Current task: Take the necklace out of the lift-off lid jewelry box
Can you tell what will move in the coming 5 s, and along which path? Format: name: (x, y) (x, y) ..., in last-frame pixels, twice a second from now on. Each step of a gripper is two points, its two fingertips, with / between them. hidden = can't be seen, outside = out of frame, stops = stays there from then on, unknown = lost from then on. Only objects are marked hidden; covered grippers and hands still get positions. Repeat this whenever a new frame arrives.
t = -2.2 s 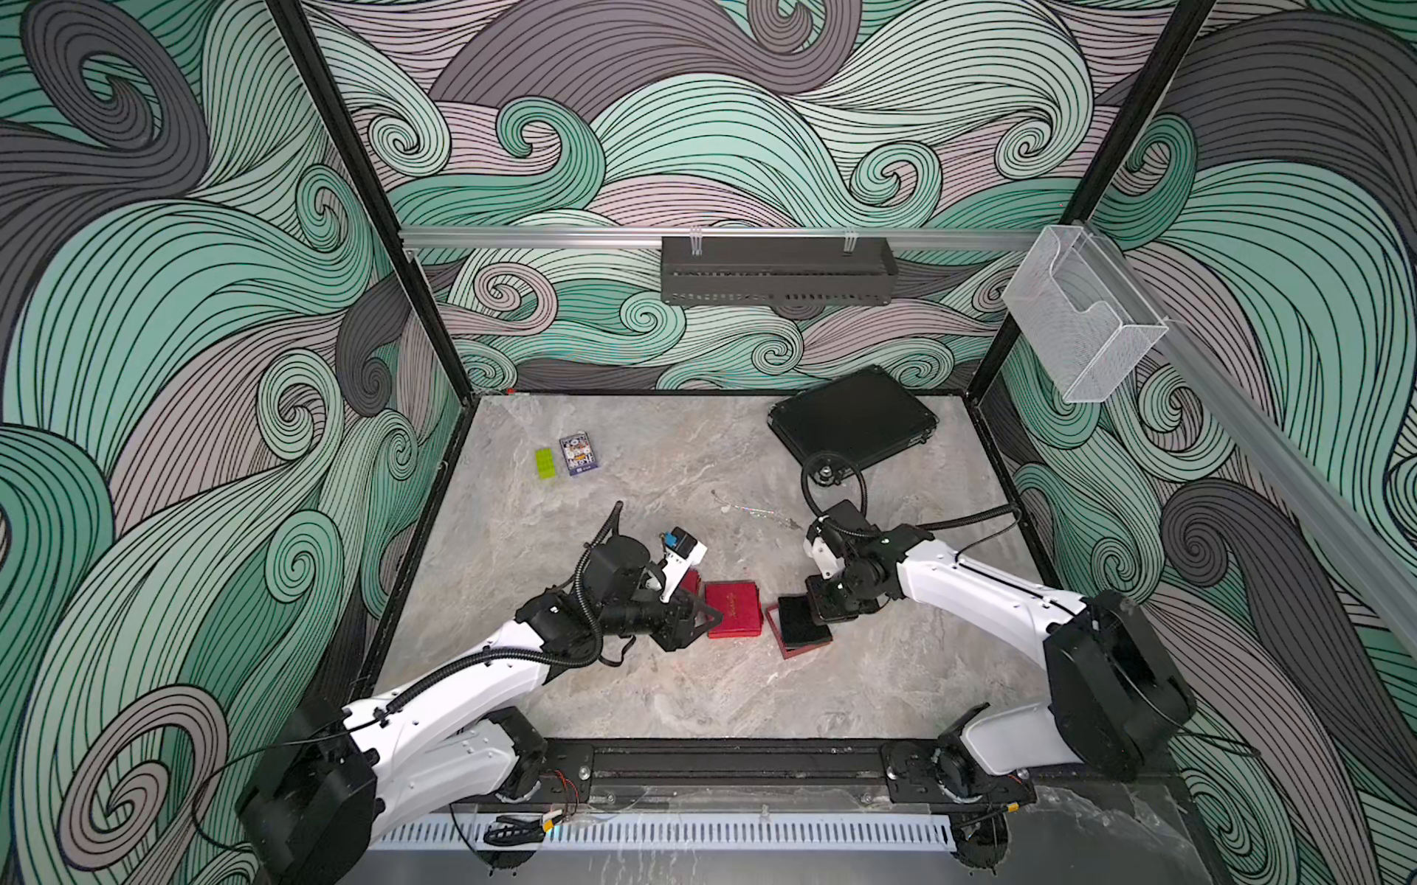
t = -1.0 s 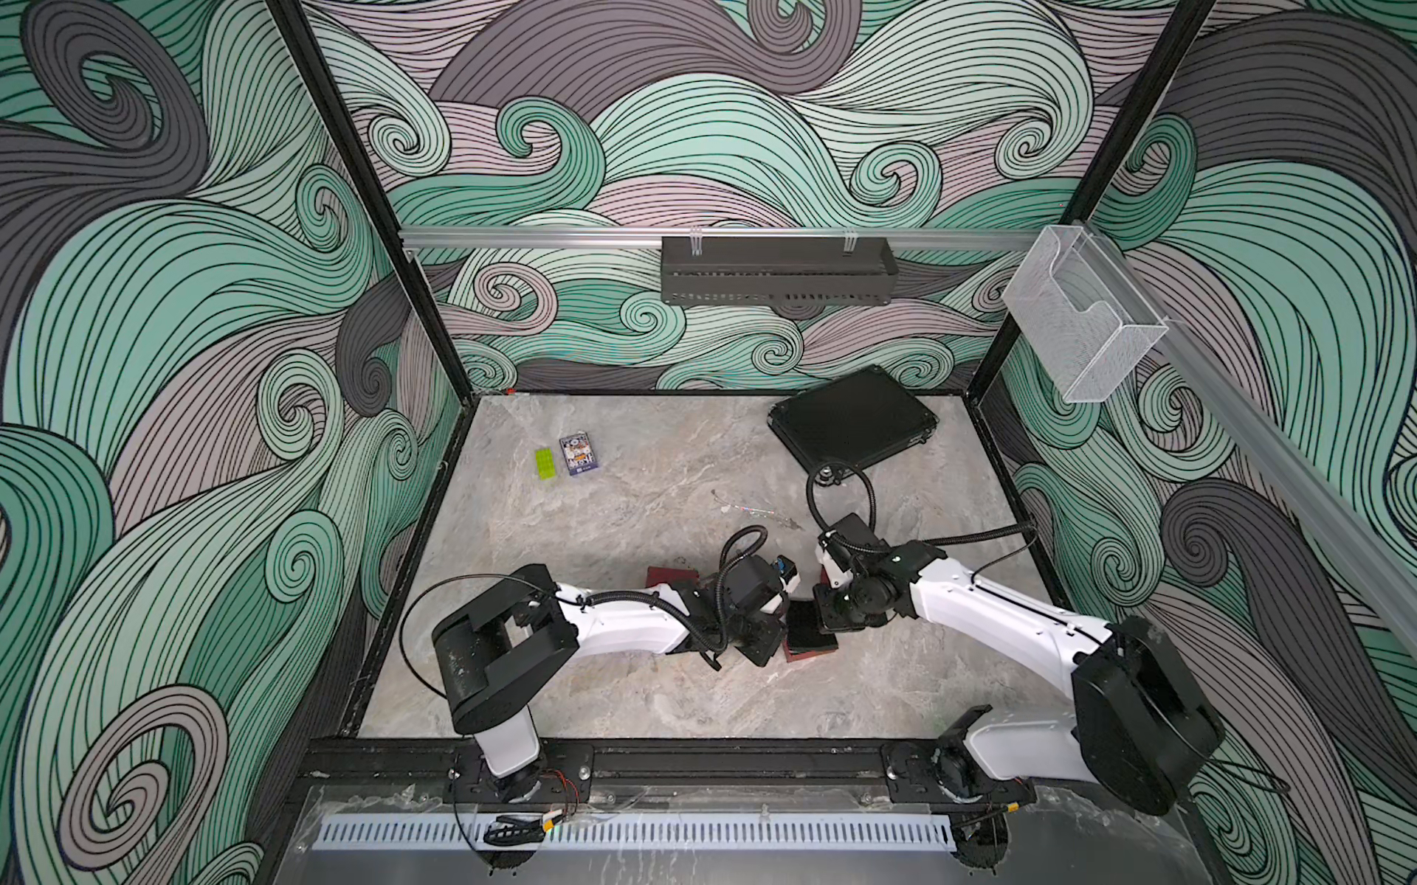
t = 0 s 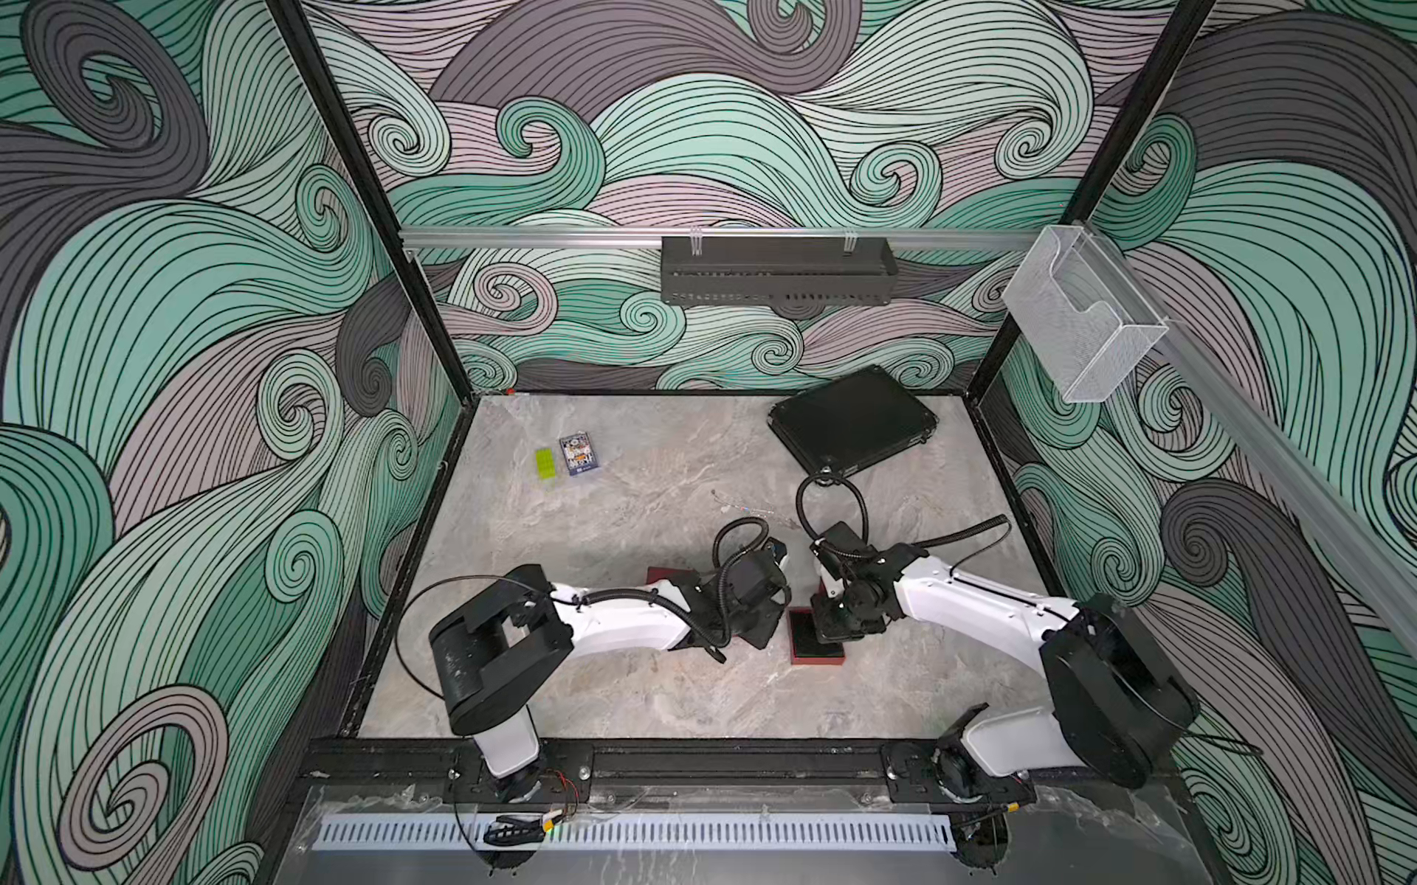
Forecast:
robot's left gripper: (765, 610)/(767, 611) (744, 587)/(746, 588) (730, 585)/(733, 586) (709, 578)/(711, 579) (702, 578)/(704, 579) (683, 574)/(717, 594) (679, 578)/(716, 601) (684, 581)/(720, 605) (687, 587)/(723, 611) stops
robot's right gripper: (825, 632)/(827, 632) (817, 614)/(834, 612) (818, 627)/(827, 626) (804, 632)/(814, 630) (796, 593)/(841, 584) (819, 564)/(872, 563) (821, 571)/(875, 574) (822, 572)/(876, 576) (823, 566)/(878, 573) (818, 572)/(871, 581) (819, 576)/(870, 584)

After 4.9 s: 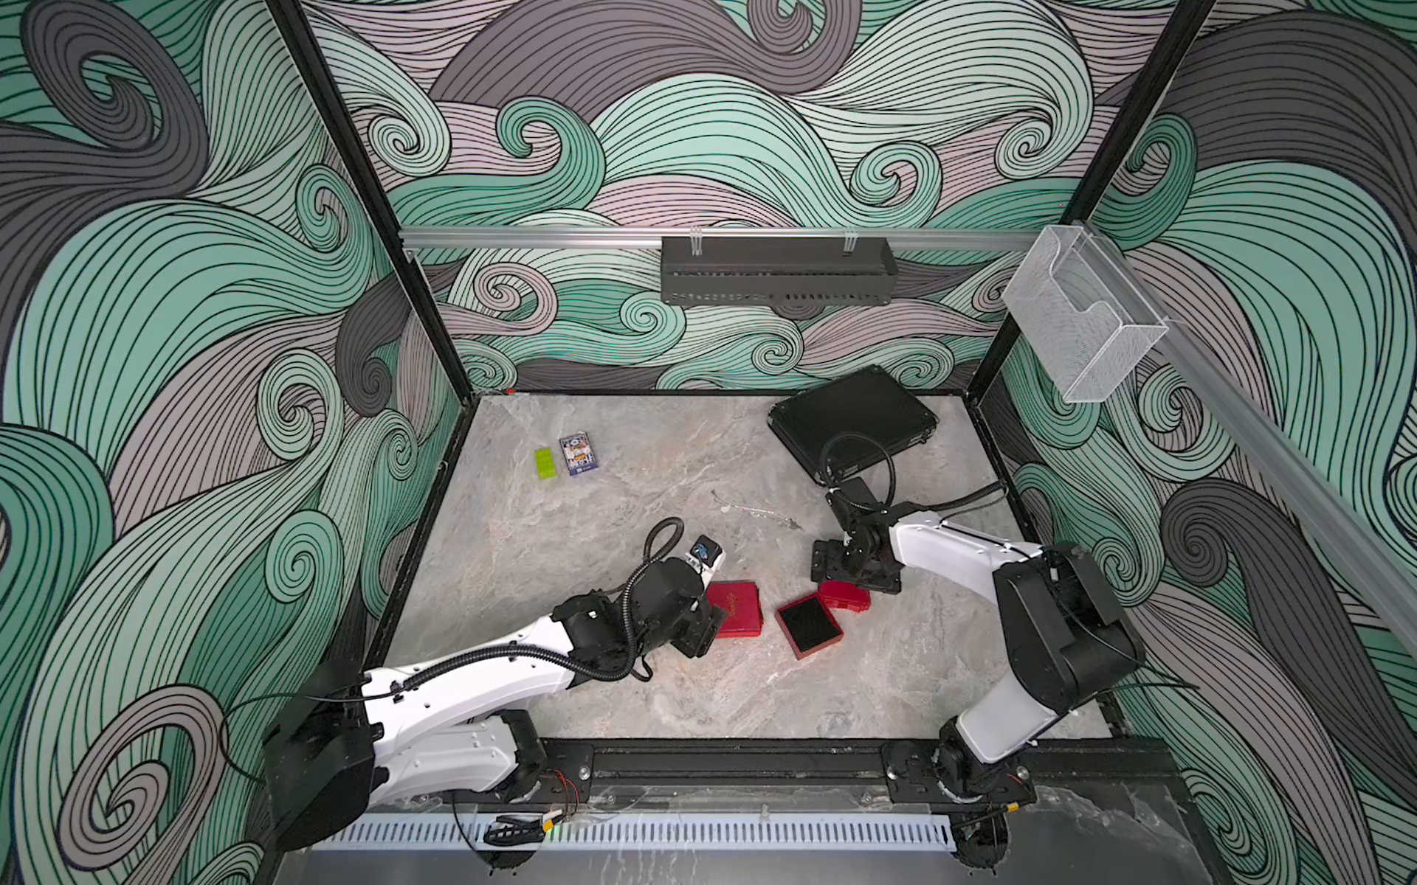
red lift-off lid: (844, 593) (848, 595) (855, 602) (855, 611) (856, 621) (857, 631) (844, 629) (836, 623) (828, 620) stops
robot's left gripper: (690, 590)/(724, 615) (718, 613)/(741, 636) (761, 661)/(765, 665) (787, 636)/(789, 638) (778, 616)/(780, 618) (788, 606)/(789, 607) (747, 576)/(750, 577) (728, 586)/(730, 588) stops
robot's right gripper: (818, 574)/(871, 583) (825, 577)/(870, 583) (827, 581)/(873, 586) (838, 602)/(885, 608) (839, 613)/(886, 620) (827, 612)/(872, 618) (815, 613)/(860, 619) (811, 601)/(856, 610) (803, 601)/(849, 610) stops

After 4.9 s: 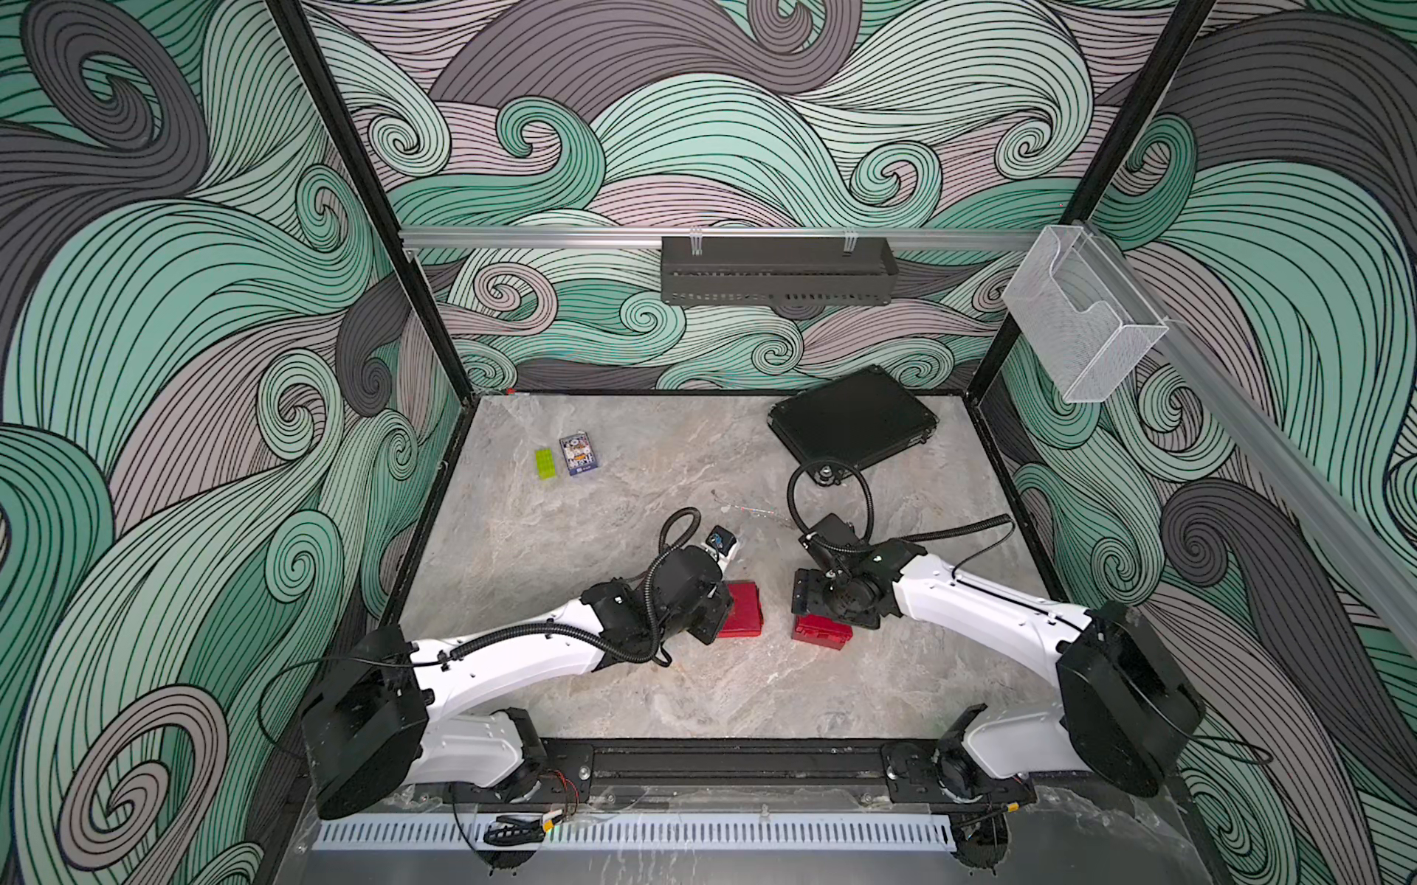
red box base with black lining: (824, 619) (823, 619) (822, 619) (819, 619) (819, 618) (810, 611) (799, 604) (796, 602) stops
red lift-off lid: (824, 619) (823, 619) (822, 619) (819, 617) (819, 613) (810, 607) (799, 600) (796, 598) stops
robot's right gripper: (797, 602)/(846, 612) (795, 603)/(846, 613) (793, 604)/(847, 615) (791, 599)/(847, 612) (810, 608)/(860, 626) (797, 601)/(836, 618) (786, 595)/(824, 604) (794, 585)/(826, 590) (790, 577)/(811, 581) (796, 581)/(841, 583) (777, 587)/(831, 584)

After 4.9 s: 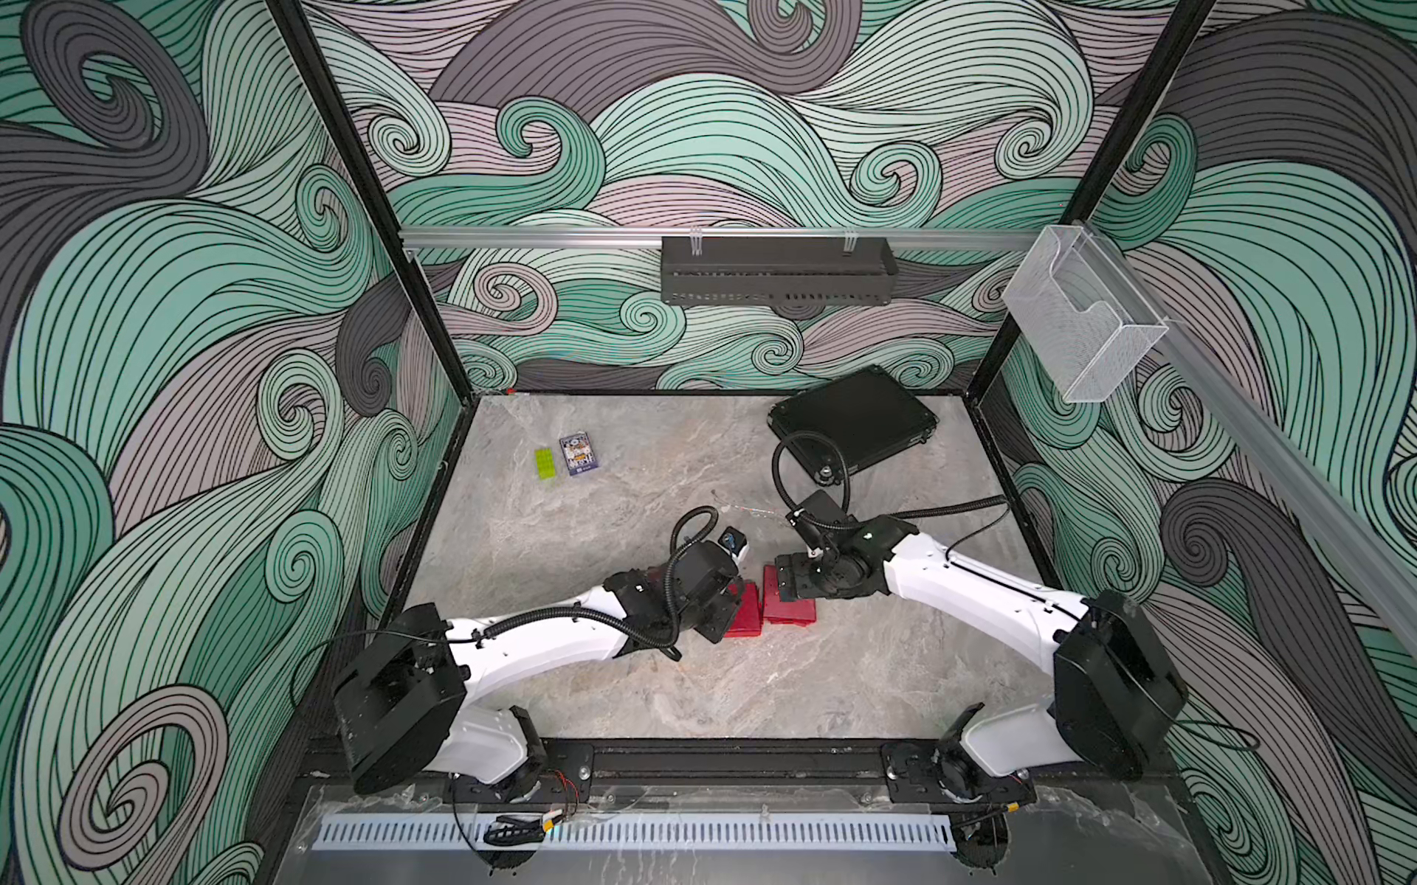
red box base with black lining: (788, 597) (788, 597) (788, 597) (791, 602) (800, 615) (809, 635) (815, 645) (815, 643) (811, 637) (800, 629) (795, 626)
red lift-off lid: (788, 593) (788, 593) (788, 593) (791, 597) (800, 610) (809, 631) (815, 643) (815, 640) (811, 634) (800, 627) (795, 624)
robot's left gripper: (722, 595)/(724, 597) (686, 579)/(692, 581) (666, 575)/(681, 580) (667, 576)/(681, 581) (683, 581)/(697, 587) (726, 598)/(735, 604) (722, 589)/(732, 594) (723, 569)/(733, 574) (720, 564)/(730, 569) (732, 577)/(741, 582) (738, 645)/(743, 648)
robot's right gripper: (781, 585)/(833, 582) (764, 591)/(818, 588) (763, 591)/(815, 588) (767, 593)/(813, 588) (779, 612)/(823, 602) (792, 639)/(835, 628) (795, 639)/(848, 630) (815, 684)/(865, 691) (802, 647)/(842, 661) (788, 601)/(823, 613) (794, 602)/(832, 608)

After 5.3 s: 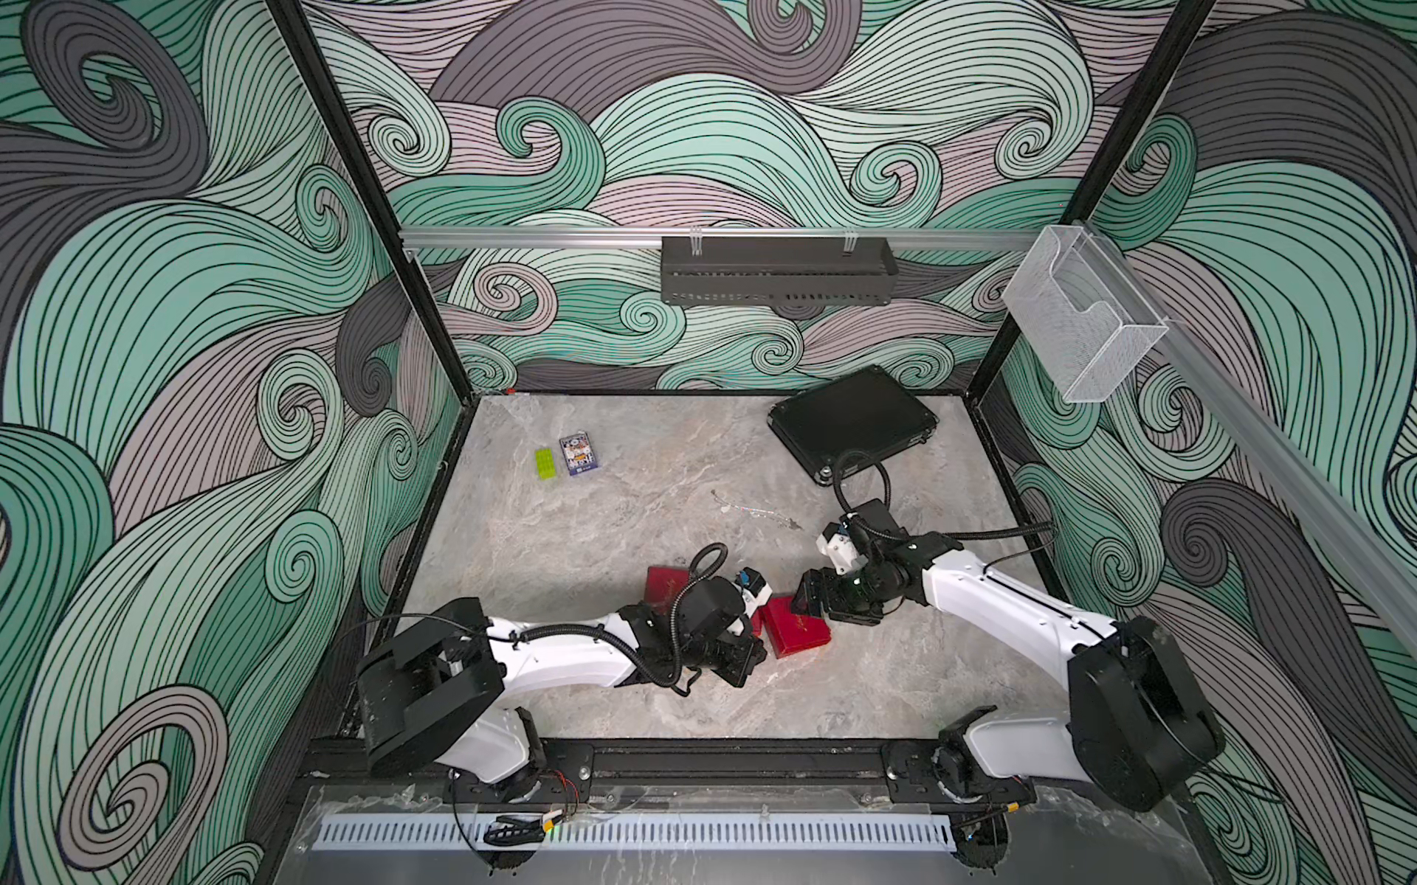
robot's left gripper: (761, 654)/(763, 656) (743, 641)/(745, 642) (734, 615)/(755, 621) (745, 617)/(765, 616) (757, 620)/(775, 619) stops

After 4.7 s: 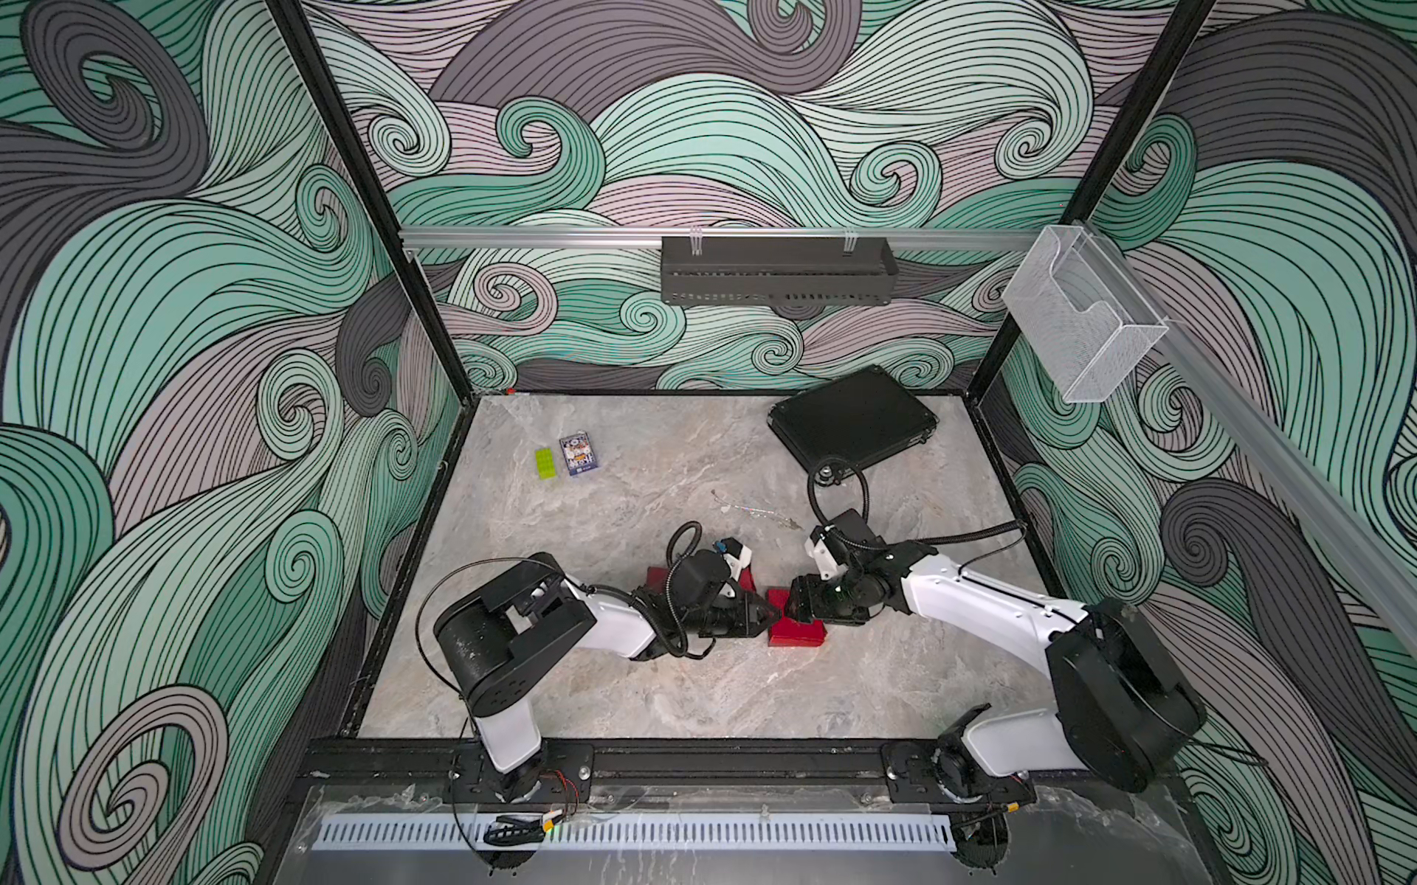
red box base with black lining: (795, 617) (797, 622) (788, 635) (777, 643) (777, 644) (787, 636) stops
red lift-off lid: (795, 615) (797, 619) (788, 632) (777, 640) (777, 642) (787, 633) stops
robot's left gripper: (766, 619)/(777, 618) (765, 623)/(776, 624) (754, 632)/(772, 635) (737, 652)/(761, 655) (739, 654)/(763, 656) (762, 636)/(785, 639) (750, 640)/(773, 643) (757, 642)/(779, 644) (762, 645)/(780, 645) stops
robot's right gripper: (787, 613)/(820, 615) (788, 614)/(824, 616) (793, 624)/(830, 626) (790, 636)/(825, 638) (786, 638)/(819, 639) (791, 646)/(822, 649) (788, 638)/(818, 642) (789, 637)/(818, 642) (789, 637)/(817, 642) (790, 638)/(819, 642) (799, 637)/(829, 641)

